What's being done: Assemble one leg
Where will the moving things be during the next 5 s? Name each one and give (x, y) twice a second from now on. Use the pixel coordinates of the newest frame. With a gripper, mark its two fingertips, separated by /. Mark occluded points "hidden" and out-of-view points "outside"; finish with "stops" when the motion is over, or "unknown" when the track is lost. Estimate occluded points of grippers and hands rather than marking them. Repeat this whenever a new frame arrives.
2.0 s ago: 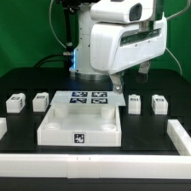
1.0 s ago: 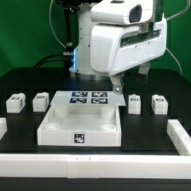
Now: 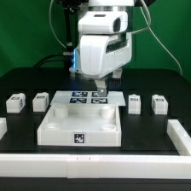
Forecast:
white square tabletop: (81, 124) (81, 124) (81, 124) (81, 124) (80, 124) (91, 127) (118, 133) (130, 138) (133, 140) stops
gripper: (104, 94)/(114, 87) (89, 98)/(91, 91) (85, 115)/(86, 106) (85, 114)/(86, 107) (85, 111)/(85, 110) (88, 112)/(88, 111) (114, 118)/(114, 117) (126, 123)/(126, 122) (129, 126)/(127, 121) (126, 129)/(125, 118) (122, 113)/(124, 105)

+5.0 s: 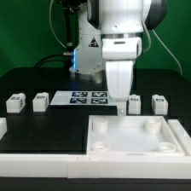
white table leg with tags: (160, 104) (160, 104) (160, 104) (160, 104) (160, 104) (160, 104) (160, 104) (160, 104) (159, 97) (159, 87) (158, 78)
gripper: (122, 113)/(124, 105) (120, 101)/(127, 95) (110, 101)/(135, 97) (138, 97)/(166, 95) (146, 97)/(173, 95) (150, 96)/(176, 93) (150, 98)/(176, 96) (150, 105)/(176, 103) (149, 107)/(171, 105) (154, 107)/(165, 106) (153, 84)/(164, 83)

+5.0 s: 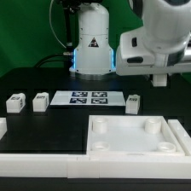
white table leg with tags: (158, 78) (159, 78) (160, 78) (163, 85) (166, 92) (164, 99) (154, 105) (165, 115) (172, 124) (170, 126) (169, 127)
gripper: (153, 84)/(164, 83) (155, 78)/(168, 77) (153, 80)/(167, 78) (150, 81)/(165, 79) (154, 90)/(170, 87) (160, 97)/(176, 95) (147, 102)/(164, 100) (159, 111)/(176, 109) (164, 123)/(181, 121) (161, 125)/(178, 123) (161, 127)/(177, 125)

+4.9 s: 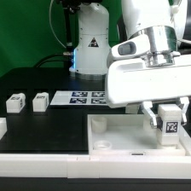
white square tabletop: (133, 139) (133, 139) (133, 139) (133, 139) (134, 139) (136, 139) stops
white table leg with tags: (169, 127) (169, 127) (170, 127) (170, 127) (170, 127) (172, 127) (173, 128) stops
gripper: (161, 127)/(177, 125) (154, 126)/(186, 121) (152, 117)/(188, 112) (151, 123)/(186, 117) (152, 119)/(187, 109) (165, 117)/(182, 112) (164, 117)/(183, 114) (166, 115)/(183, 117) (169, 114)/(180, 120) (159, 114)/outside (161, 117)/outside

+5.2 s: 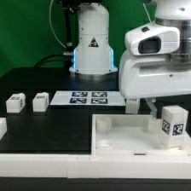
gripper: (161, 117)/outside (167, 117)/(186, 115) (165, 117)/(183, 116) (171, 115)/(187, 119) (177, 116)/(188, 122) (161, 115)/outside (159, 118)/outside (159, 118)/outside (168, 117)/(185, 116) (168, 115)/(186, 117) (172, 115)/(184, 120)

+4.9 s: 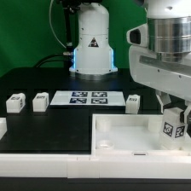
gripper: (171, 115)/(185, 120) (170, 114)/(187, 121) (154, 120)/outside (157, 125)/outside (165, 124)/(182, 121) (163, 122)/(181, 123) (164, 120)/(177, 125) (166, 120)/(176, 126) (157, 119)/outside (158, 125)/outside (158, 128)/outside

